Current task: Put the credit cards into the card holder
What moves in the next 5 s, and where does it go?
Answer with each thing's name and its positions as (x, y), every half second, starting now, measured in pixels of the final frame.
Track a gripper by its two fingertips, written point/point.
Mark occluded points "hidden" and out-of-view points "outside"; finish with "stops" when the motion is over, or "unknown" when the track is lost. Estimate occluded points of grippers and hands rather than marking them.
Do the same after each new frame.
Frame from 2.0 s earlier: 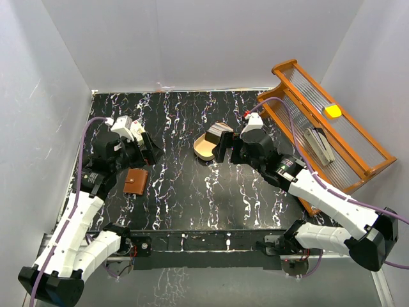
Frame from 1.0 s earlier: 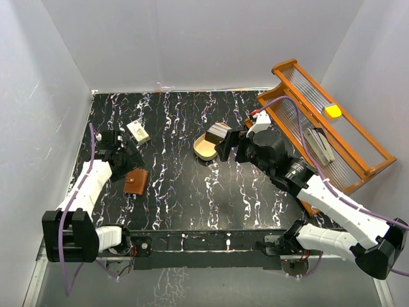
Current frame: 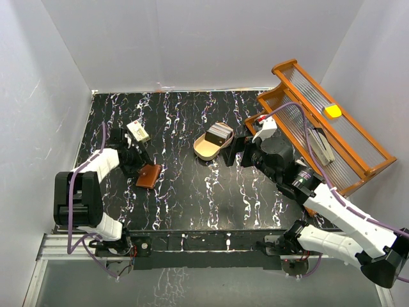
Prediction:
brown leather card holder: (148, 176) (168, 179) (187, 182) (190, 182) (191, 182) (191, 182) (191, 182) (191, 183) (191, 185) (196, 193) (195, 198)
robot's left gripper: (140, 174)/(154, 165) (164, 173)/(177, 167) (184, 174)/(195, 170) (172, 174)/(182, 169) (174, 189)/(182, 184) stops
robot's right gripper: (221, 149)/(244, 146) (221, 149)/(244, 146) (221, 152)/(243, 150) (213, 164)/(222, 163) (201, 171)/(207, 170) (199, 177)/(204, 176) (204, 190)/(208, 189) (205, 189)/(210, 188) (198, 181)/(204, 180) (206, 199)/(208, 199) (201, 191)/(207, 190)

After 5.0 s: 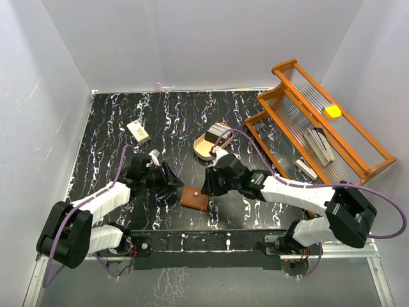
brown leather card holder: (195, 198) (195, 198) (195, 198) (194, 197) (195, 197) (189, 191) (194, 188) (201, 185) (195, 196) (201, 187) (210, 184)
robot's left gripper: (177, 189)/(183, 184) (179, 194)/(184, 189) (180, 197)/(184, 193) (179, 199)/(183, 195) (176, 199)/(183, 193) (176, 191)/(185, 184) (174, 193)/(182, 187) (174, 195)/(181, 190) (171, 194)/(178, 190) (171, 194)/(178, 189) (177, 194)/(184, 189)
robot's right gripper: (202, 192)/(207, 190) (196, 188)/(202, 185) (192, 196)/(199, 190) (196, 190)/(198, 189) (199, 187)/(200, 186) (193, 185)/(194, 184) (192, 187)/(194, 187) (202, 179)/(204, 179) (194, 186)/(195, 186) (200, 180)/(202, 180) (212, 175)/(214, 175)

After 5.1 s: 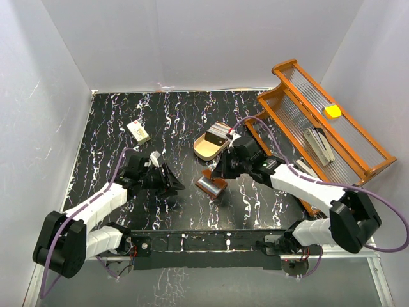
brown leather card holder: (212, 184) (203, 187) (194, 190) (192, 189) (194, 188) (195, 187) (192, 188) (191, 190) (193, 191) stops
robot's right gripper: (211, 175)/(213, 175) (192, 187)/(194, 187) (207, 182)/(208, 183) (218, 181)/(220, 181) (221, 183)/(223, 183) (222, 186)/(224, 186) (210, 173)/(217, 174) (188, 181)/(196, 181) (191, 187)/(197, 188) (195, 190)/(200, 190) (191, 187)/(201, 187)

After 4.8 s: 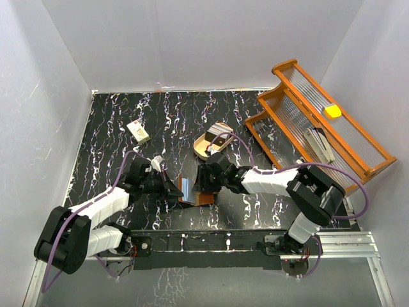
robot's right gripper: (193, 189)/(201, 189) (186, 187)/(199, 187) (184, 188)/(198, 189) (186, 188)/(197, 189) (188, 188)/(197, 189) (189, 188)/(198, 188) (198, 182)/(208, 182) (180, 185)/(191, 184) (183, 190)/(194, 188) (189, 192)/(199, 190) (194, 190)/(204, 189)

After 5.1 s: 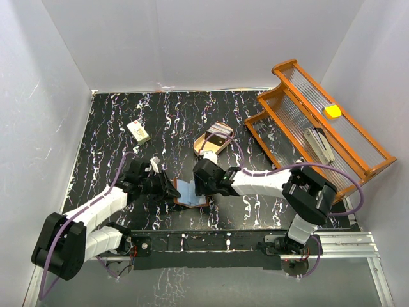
robot's right gripper: (197, 191)/(206, 189) (204, 188)/(214, 187) (194, 186)/(199, 185) (196, 191)/(201, 190) (196, 187)/(202, 185) (197, 145)/(207, 141) (209, 142)/(220, 133) (212, 140)/(224, 129) (217, 137)/(224, 130) (218, 135)/(224, 130) (219, 132)/(223, 129)

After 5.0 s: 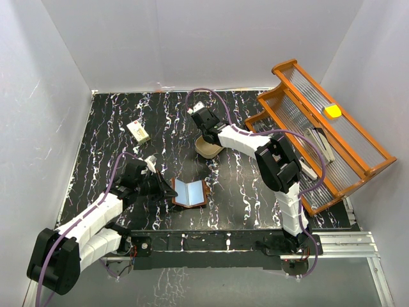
black credit card: hidden hidden hidden hidden (197, 180) (199, 187) (201, 186) (199, 186) (195, 187) stops
robot's right gripper: (219, 132)/(223, 128) (218, 135)/(220, 133) (215, 137)/(216, 136) (205, 154)/(206, 153) (197, 180)/(198, 179) (200, 186)/(201, 186) (204, 185)/(205, 185) (200, 186)/(201, 186) (198, 187)/(199, 187) stops

